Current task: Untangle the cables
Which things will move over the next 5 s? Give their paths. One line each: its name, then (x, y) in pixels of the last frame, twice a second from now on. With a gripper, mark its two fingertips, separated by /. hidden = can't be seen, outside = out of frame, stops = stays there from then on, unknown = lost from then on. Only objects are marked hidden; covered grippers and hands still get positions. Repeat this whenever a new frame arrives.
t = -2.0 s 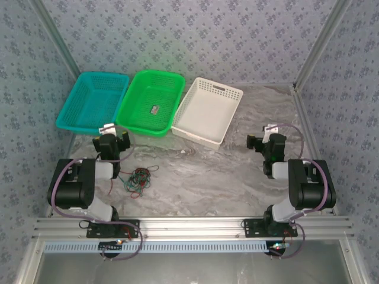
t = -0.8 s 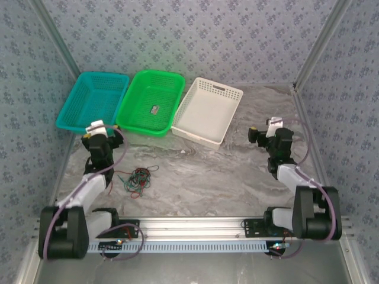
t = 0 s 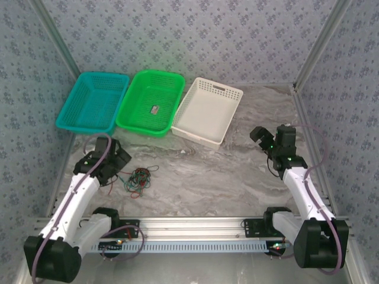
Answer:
tangled cable bundle: (139, 179) (139, 179) (139, 179) (141, 179) (168, 178) (199, 184) (201, 182) (201, 182) (202, 181) (203, 177) (203, 171)
green cable: (137, 180) (137, 180) (137, 180) (140, 180) (168, 180) (199, 186) (201, 185) (201, 184) (202, 183) (202, 177) (201, 171)
red cable: (133, 178) (133, 178) (133, 178) (136, 178) (166, 175) (198, 176) (201, 174) (201, 174) (203, 173) (203, 171) (203, 167)
green cable: (138, 180) (138, 180) (138, 180) (141, 180) (168, 180) (199, 186) (201, 184) (201, 184) (202, 183) (202, 178) (202, 172)
robot's left gripper: (107, 175)/(123, 158) (123, 186)/(142, 173) (126, 187)/(145, 175) (136, 183)/(145, 180) (164, 176)/(168, 176) (191, 182)/(194, 184) (194, 179)/(196, 181) (195, 179)/(196, 180) (194, 180)/(195, 181) (184, 172)/(201, 182) (174, 157)/(192, 164)
robot's right gripper: (255, 132)/(269, 146) (251, 136)/(264, 150) (246, 139)/(261, 152) (244, 140)/(261, 152) (235, 145)/(252, 155) (217, 150)/(232, 158) (208, 160)/(216, 168) (204, 162)/(209, 168) (203, 166)/(203, 166) (201, 163)/(201, 163) (202, 155)/(202, 155)

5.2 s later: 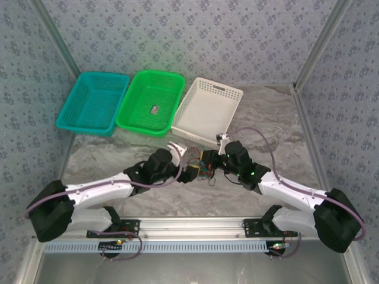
tangled cable bundle: (203, 169) (204, 166) (208, 163) (210, 160) (211, 159) (211, 154) (213, 158) (211, 167) (216, 169) (214, 169) (199, 165)
green cable: (201, 168) (204, 164) (208, 158) (212, 154) (215, 148) (216, 140) (215, 146) (216, 156) (222, 160) (224, 160) (225, 158)
red cable: (203, 166) (205, 164) (208, 162) (210, 159) (211, 157) (215, 153) (218, 157) (219, 161) (225, 161) (226, 162) (213, 163)
green cable: (203, 170) (205, 168) (209, 164) (212, 161) (212, 160) (211, 156) (212, 159) (210, 166) (214, 167) (213, 167) (198, 163)
robot's left gripper: (183, 158)/(197, 167) (200, 156)/(204, 160) (201, 156)/(205, 158) (200, 155)/(206, 157) (200, 154)/(210, 157) (186, 169)/(192, 171) (190, 160)/(204, 169) (190, 163)/(204, 173) (205, 168)/(217, 180) (207, 171)/(211, 173) (186, 167)/(187, 167)
robot's right gripper: (201, 154)/(201, 154) (200, 151)/(200, 151) (208, 144)/(208, 144) (209, 141)/(209, 141) (216, 132)/(216, 132) (233, 122)/(233, 122) (218, 128)/(218, 128) (232, 146)/(232, 146) (239, 150)/(239, 150) (242, 149)/(242, 149) (263, 153)/(263, 153)

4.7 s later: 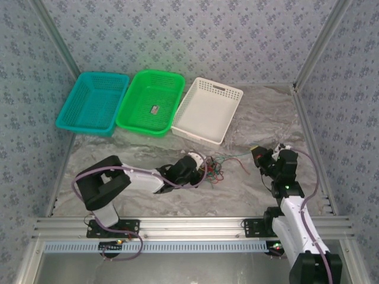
tangled cable bundle: (212, 169) (187, 162) (171, 160) (159, 160) (147, 161) (148, 160) (151, 158) (159, 155) (167, 151) (175, 147) (176, 142)
green cable: (226, 159) (224, 158) (225, 146) (228, 128) (230, 111) (216, 107) (201, 105) (203, 108) (204, 110) stops
red cable: (227, 164) (201, 162) (186, 162) (176, 162) (167, 163) (168, 162) (171, 161) (176, 161) (181, 160) (183, 159) (182, 157)
green cable: (211, 167) (186, 160) (170, 158) (158, 158) (146, 159) (147, 157) (150, 155) (158, 152) (166, 150) (174, 145) (174, 141)
robot's left gripper: (202, 171)/(203, 171) (172, 162)/(173, 162) (152, 157)/(153, 157) (124, 169)/(124, 168) (140, 167)/(141, 167) (142, 167)/(143, 167) (147, 165)/(147, 165) (155, 163)/(155, 162) (160, 158)/(161, 158) (167, 148)/(168, 148) (168, 145)/(169, 145)
robot's right gripper: (252, 149)/(252, 149) (271, 153)/(271, 153) (272, 153)/(272, 153) (296, 149)/(296, 149) (250, 105)/(250, 105) (216, 65)/(216, 65) (207, 74)/(207, 74) (207, 98)/(214, 101) (200, 94)/(219, 99) (195, 117)/(213, 115) (189, 143)/(203, 138)

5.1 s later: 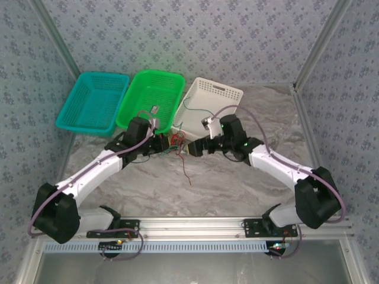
tangled cable bundle: (176, 141) (172, 137) (171, 137) (170, 137) (171, 139) (174, 146) (174, 152) (173, 159) (172, 164) stops
red cable: (182, 156) (180, 151) (181, 146) (183, 141) (189, 137) (195, 130) (204, 122) (219, 117) (215, 111) (196, 108) (184, 108)
green cable: (174, 140) (169, 137) (169, 137) (168, 137) (170, 139) (174, 145) (175, 150) (176, 155) stops
robot's left gripper: (168, 143)/(169, 143) (164, 139)/(165, 139) (164, 139)/(164, 138) (162, 139)/(163, 139) (163, 140)/(163, 140) (167, 147)/(168, 147) (167, 153)/(168, 152) (165, 160)/(166, 160) (159, 157)/(173, 157) (140, 146)/(159, 141) (134, 153)/(153, 145)
robot's right gripper: (187, 147)/(201, 141) (176, 148)/(188, 140) (174, 143)/(182, 138) (180, 141)/(180, 141) (193, 134)/(193, 134) (202, 124)/(202, 124) (210, 115)/(210, 115) (223, 110)/(223, 110) (222, 109)/(222, 109) (183, 100)/(183, 100) (163, 89)/(163, 89)

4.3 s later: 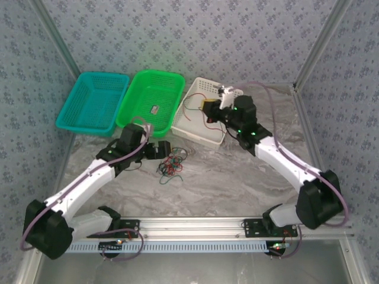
tangled cable bundle: (171, 165) (171, 165) (171, 165) (171, 165) (171, 165) (171, 165) (171, 165) (178, 163) (178, 158) (177, 155) (179, 154)
red cable: (201, 108) (189, 108) (177, 107) (165, 107) stops
green cable: (175, 158) (175, 158) (175, 158) (175, 158) (175, 158) (175, 158) (175, 158) (180, 156) (179, 152) (176, 149) (174, 147)
robot's left gripper: (150, 149)/(168, 147) (134, 151)/(153, 144) (138, 154)/(157, 147) (149, 156)/(168, 154) (164, 150)/(178, 151) (170, 148)/(180, 150) (172, 151)/(175, 152) (178, 145)/(178, 145) (177, 138)/(178, 138) (175, 135)/(175, 135) (168, 133)/(168, 133)
robot's right gripper: (203, 102)/(203, 102) (166, 93)/(166, 93) (150, 89)/(164, 92) (171, 105)/(191, 103) (199, 134)/(219, 134) (209, 137)/(230, 139) (209, 139)/(229, 140) (192, 152)/(207, 143) (178, 157)/(188, 144) (173, 152)/(183, 142) (180, 152)/(183, 148)

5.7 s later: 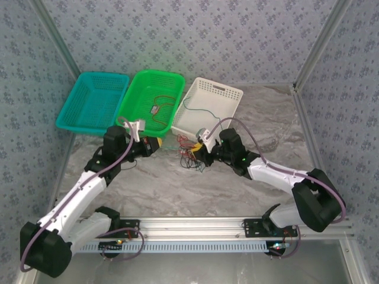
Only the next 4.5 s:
tangled cable bundle: (191, 154) (208, 164) stops
green cable: (171, 148) (151, 143) (158, 139) (170, 133) (180, 125) (196, 117) (206, 119) (204, 123) (200, 125) (195, 127)
robot's left gripper: (160, 141)/(160, 141) (137, 139)/(137, 139) (140, 136)/(140, 136) (143, 129)/(143, 129) (156, 117)/(157, 117) (182, 108)/(182, 108) (195, 102)/(197, 102) (191, 105)/(208, 108) (185, 119)/(204, 122) (176, 137)/(195, 137)
robot's right gripper: (193, 150)/(194, 149) (211, 163)/(212, 162) (210, 163)/(220, 156) (217, 154)/(237, 150) (226, 142)/(247, 146) (230, 142)/(250, 148) (234, 142)/(254, 149) (235, 142)/(255, 151) (226, 147)/(245, 154) (225, 160)/(236, 161)

